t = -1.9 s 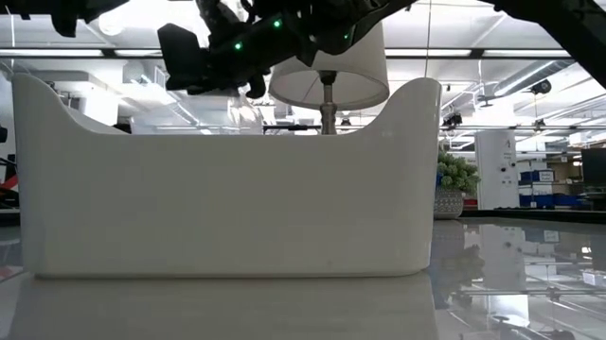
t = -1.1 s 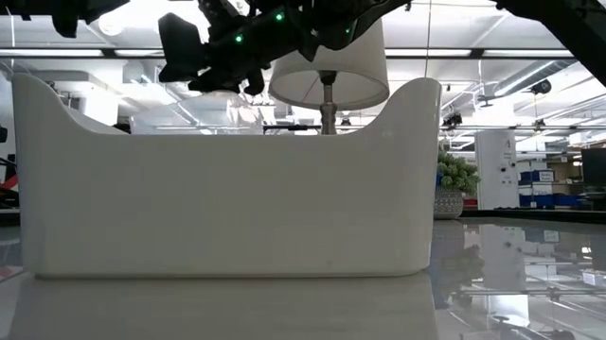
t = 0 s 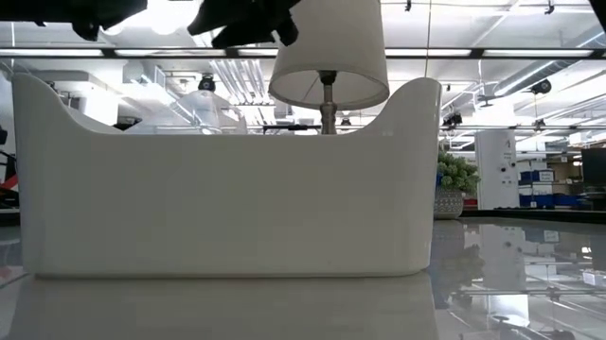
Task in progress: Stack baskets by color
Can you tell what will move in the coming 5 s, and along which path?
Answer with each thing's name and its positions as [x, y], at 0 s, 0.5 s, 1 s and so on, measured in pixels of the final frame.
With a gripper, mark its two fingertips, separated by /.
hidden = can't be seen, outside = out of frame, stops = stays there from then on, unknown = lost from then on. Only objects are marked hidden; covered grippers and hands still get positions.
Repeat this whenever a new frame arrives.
clear plastic basket: [187, 135] [187, 135] [187, 135] [187, 135] [187, 135] [186, 135] [178, 137] [171, 141] [171, 147] [171, 152] [169, 163]
robot's left gripper: [150, 12]/[150, 10] [178, 34]/[177, 33] [167, 68]/[162, 65] [170, 101]/[158, 103] [177, 87]/[166, 90] [178, 106]/[170, 109] [165, 92]/[165, 92] [152, 118]/[152, 118] [152, 123]/[152, 123] [151, 123]/[151, 123] [148, 124]/[144, 125]
robot's right gripper: [193, 32]/[213, 45] [248, 47]/[262, 59] [302, 31]/[309, 47] [310, 38]/[315, 52] [311, 40]/[316, 53] [312, 42]/[316, 56] stops

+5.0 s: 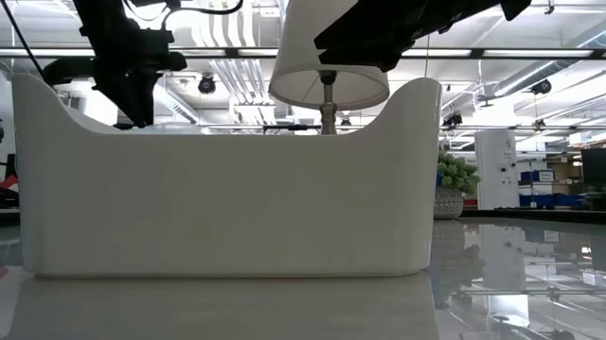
blue slotted basket: [381, 200] [381, 200] [381, 200] [381, 200] [381, 200] [381, 200] [381, 200] [395, 201] [417, 182] [408, 130] [390, 93]
robot's left gripper: [148, 124]/[144, 125] [172, 106]/[165, 108] [212, 73]/[212, 73] [214, 86]/[214, 86] [208, 80]/[208, 80] [209, 80]/[209, 81] [209, 81]/[208, 81] [209, 81]/[208, 81] [210, 79]/[210, 79] [227, 26]/[227, 26] outside
robot's right gripper: [313, 45]/[317, 60] [313, 45]/[317, 60] [314, 49]/[320, 65] [332, 70]/[336, 87] [377, 102]/[384, 117] [393, 164]/[413, 174] [377, 186]/[395, 194] [384, 189]/[385, 189] [400, 175]/[400, 175] [412, 104]/[412, 104] [386, 93]/[386, 93]

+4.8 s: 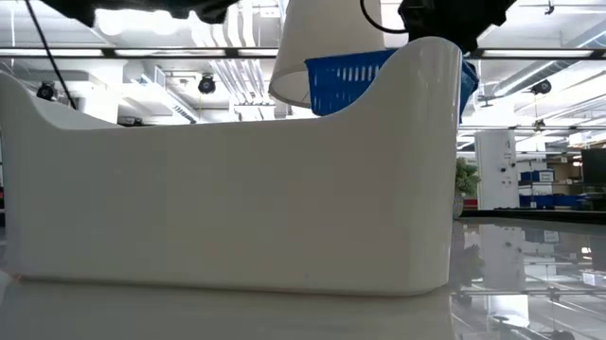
blue slotted basket: [390, 91] [390, 97] [390, 104] [390, 113] [388, 118] [387, 119] [385, 111] [371, 64] [314, 24] [216, 19] [104, 25]
robot's left gripper: outside [321, 14]/[312, 15] [348, 71]/[341, 77] [344, 80]/[344, 81] [345, 84]/[338, 94] [340, 96]/[333, 110] [335, 104]/[335, 104] [333, 82]/[333, 82] outside [222, 9]/[222, 9] outside
robot's right gripper: [388, 90]/[388, 90] [386, 94]/[386, 94] [386, 94]/[386, 94] [387, 94]/[387, 94] [382, 88]/[382, 88] [379, 88]/[379, 88] [377, 86]/[380, 90] [382, 45]/[389, 63] [379, 2]/[381, 20] [366, 6]/[367, 18] [367, 9]/[366, 17]

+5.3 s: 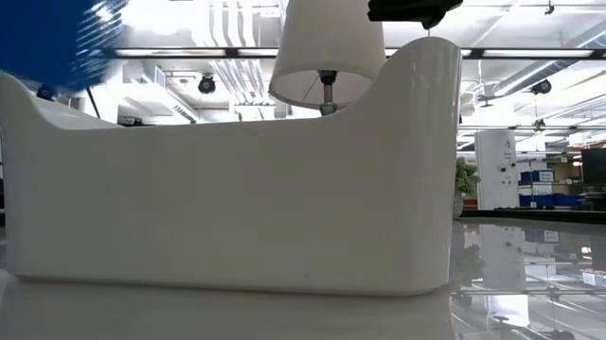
robot's left gripper: outside outside outside outside outside outside outside [98, 35]/[96, 34] [154, 43]/[154, 43] [154, 59]/[154, 59] [155, 57]/[155, 58]
robot's right gripper: [367, 9]/[366, 17] [367, 10]/[366, 17] [367, 10]/[366, 17] [367, 11]/[367, 18] [368, 12]/[367, 19] [369, 16]/[368, 24] [369, 16]/[368, 24] [360, 29]/[359, 39] outside/[319, 12] outside/[252, 20] [190, 14]/[169, 31]

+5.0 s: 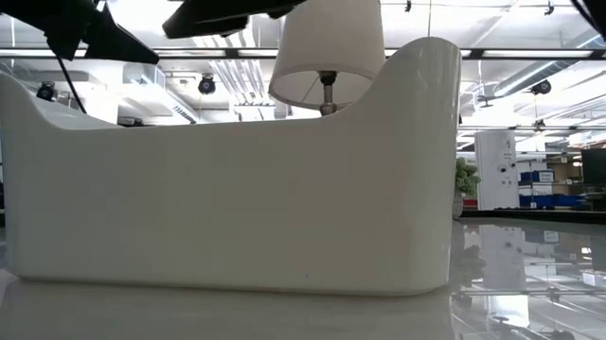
white plastic basket: [239, 190] [239, 190] [239, 190] [246, 188] [285, 185] [314, 185] [320, 185] [219, 178] [99, 180] [89, 180] [89, 180]
robot's left gripper: [155, 57]/[155, 58] [155, 56]/[155, 57] [155, 56]/[155, 57] [155, 56]/[155, 57] [155, 56]/[155, 56] [154, 35]/[155, 37] [156, 43]/[157, 44] stops
robot's right gripper: [190, 14]/[169, 31] [146, 54]/[120, 72] [144, 98]/[125, 107] [163, 137]/[163, 137] [263, 165]/[263, 165] [324, 129]/[324, 129] [394, 136]/[394, 136] [303, 147]/[303, 147] [238, 139]/[238, 139] [201, 121]/[199, 126] [167, 67]/[167, 78]

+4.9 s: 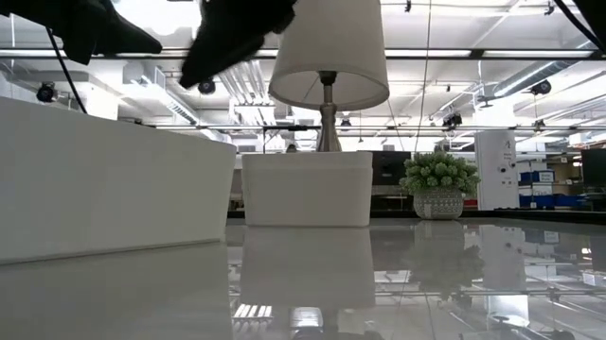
white plastic basket: [89, 180] [89, 180] [150, 124] [227, 85] [294, 88] [306, 113] [314, 128] [311, 135] [307, 144] [309, 155] [307, 168]
robot's right gripper: [190, 77]/[188, 88] [91, 129]/[93, 136] [121, 116]/[121, 116] [225, 24]/[225, 24] [273, 75]/[273, 75] [286, 106]/[286, 106] [298, 114]/[298, 114] [292, 122]/[292, 122] [288, 122]/[289, 121] [288, 112]/[292, 113] [288, 107]/[290, 108]

